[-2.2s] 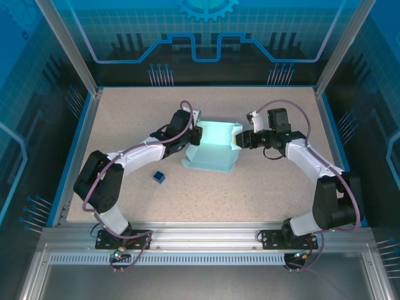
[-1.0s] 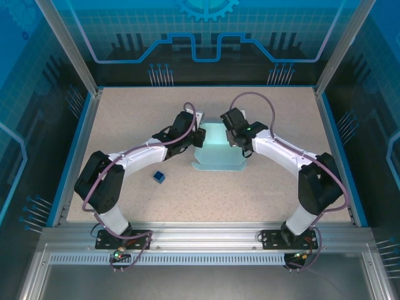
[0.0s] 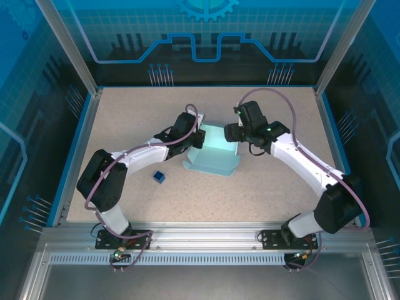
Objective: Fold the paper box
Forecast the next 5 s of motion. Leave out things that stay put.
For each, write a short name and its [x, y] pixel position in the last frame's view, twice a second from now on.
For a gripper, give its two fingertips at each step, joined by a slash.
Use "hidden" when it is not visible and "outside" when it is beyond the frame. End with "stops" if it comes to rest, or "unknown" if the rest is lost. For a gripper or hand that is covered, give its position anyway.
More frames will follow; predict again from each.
mint green paper box: [214, 149] [211, 156] [205, 154] [206, 151] [207, 150] [208, 150] [209, 146] [212, 135] [208, 134] stops
robot's left gripper: [201, 134]/[202, 134] [202, 141]/[203, 141] [194, 143]/[196, 144] [199, 130]/[205, 134] [174, 113]/[185, 116] [162, 155]/[174, 154] [182, 152]/[193, 152] [186, 127]/[197, 126] [160, 136]/[172, 134] [153, 153]/[165, 150] [153, 154]/[166, 151]
robot's right gripper: [229, 132]/[245, 129] [238, 133]/[253, 131] [228, 145]/[241, 144] [227, 148]/[240, 147] [228, 139]/[240, 139] [230, 137]/[243, 136] [232, 146]/[244, 143] [225, 159]/[235, 158] [215, 151]/[225, 150] [226, 126]/[234, 122] [221, 130]/[226, 127]

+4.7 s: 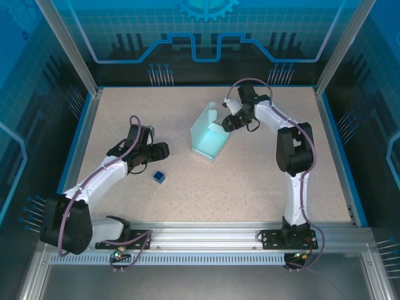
robot's left gripper: [153, 153]/[165, 150] [153, 154]/[166, 151] [154, 154]/[167, 151] [155, 154]/[167, 152] [155, 154]/[168, 152] [156, 155]/[168, 152] [156, 155]/[169, 153] [149, 166]/[164, 163] [151, 177]/[166, 175] [158, 178]/[170, 178] [165, 174]/[176, 175]
robot's right gripper: [224, 128]/[231, 125] [221, 132]/[224, 130] [219, 135]/[221, 133] [220, 134]/[222, 133] [225, 135]/[226, 134] [228, 137]/[231, 135] [230, 137]/[231, 136] [227, 141]/[236, 137] [223, 137]/[233, 134] [225, 141]/[235, 138] [227, 144]/[238, 141]

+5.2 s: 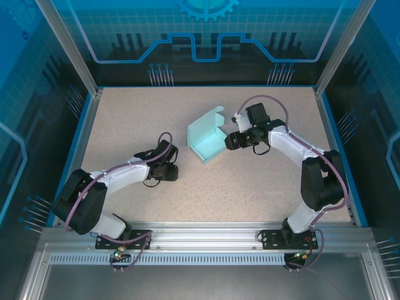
small blue cube: hidden [194, 159] [200, 158] hidden hidden hidden hidden hidden hidden [212, 145] [212, 145]
robot's left gripper: [166, 174]/[174, 175] [187, 160]/[193, 162] [199, 155]/[203, 161] [202, 156]/[205, 162] [202, 156]/[205, 163] [201, 155]/[206, 165] [187, 147]/[200, 160] [167, 143]/[183, 150] [160, 139]/[177, 144] [175, 141]/[191, 145] [178, 141]/[190, 143]
robot's right gripper: [227, 144]/[238, 141] [221, 152]/[230, 149] [206, 147]/[217, 146] [199, 157]/[211, 157] [198, 159]/[207, 158] [201, 159]/[207, 157] [213, 141]/[220, 139] [208, 145]/[216, 141] [209, 146]/[220, 140] [225, 121]/[237, 114] [219, 122]/[225, 117]

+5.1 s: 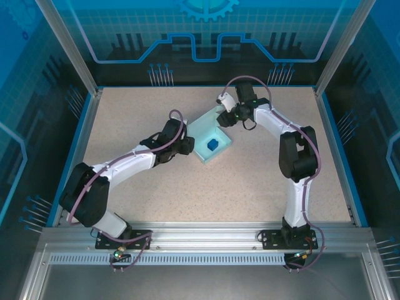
mint green paper box: [208, 136] [207, 134] [206, 131] [206, 133] [208, 133] [207, 139] [206, 145] [203, 146] stops
small blue cube: [212, 145] [211, 144] [208, 141] [209, 144] [210, 144] [209, 146] [208, 148] stops
robot's left gripper: [179, 140]/[190, 142] [181, 139]/[186, 140] [183, 135]/[185, 135] [185, 132]/[185, 132] [189, 132]/[189, 132] [189, 136]/[190, 136] [188, 145]/[189, 145] [187, 152]/[187, 152] [182, 153]/[191, 153] [171, 145]/[182, 145] [195, 122]/[204, 123]
robot's right gripper: [218, 121]/[223, 117] [220, 120]/[221, 119] [220, 120]/[220, 120] [223, 124]/[224, 124] [224, 126]/[224, 126] [223, 129]/[223, 129] [222, 139]/[223, 139] [222, 146]/[222, 146] stops

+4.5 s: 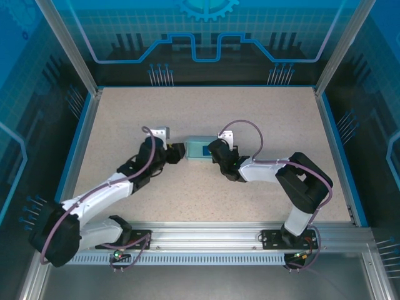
mint green paper box: [204, 148] [204, 148] [204, 150] [205, 152] [207, 155] [208, 155] [206, 154] [206, 155] [209, 158] [211, 158] [213, 157]
robot's left gripper: [171, 146]/[182, 145] [194, 122]/[203, 122] [199, 142]/[206, 142] [203, 149]/[210, 150] [202, 152]/[210, 153] [202, 154]/[210, 155] [190, 140]/[201, 141] [186, 145]/[195, 145] [190, 160]/[198, 159] [192, 158]/[199, 157] [197, 159]/[201, 158]
robot's right gripper: [223, 146]/[223, 146] [223, 145]/[223, 145] [222, 146]/[225, 145] [225, 153]/[234, 151] [222, 141]/[232, 140] [219, 147]/[229, 145] [221, 142]/[232, 139] [218, 162]/[229, 161] [218, 162]/[228, 163] [217, 159]/[224, 161] [221, 156]/[222, 157]

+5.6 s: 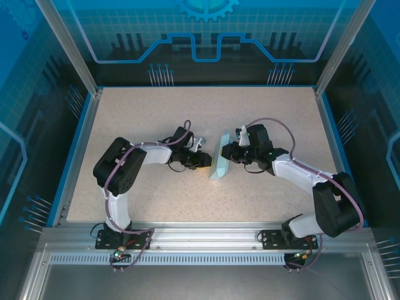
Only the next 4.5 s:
robot's left gripper: [207, 166]/[212, 165] [194, 162]/[205, 163] [208, 164]/[221, 176] [214, 160]/[225, 170] [212, 160]/[219, 166] [202, 158]/[206, 165] [203, 162]/[206, 169] [203, 161]/[206, 168] stops
robot's right gripper: [221, 153]/[222, 153] [217, 151]/[219, 152] [218, 150]/[220, 151] [218, 150]/[220, 151] [221, 146]/[227, 148] [234, 131]/[242, 127] [232, 143]/[235, 136] [231, 141]/[231, 141] stops

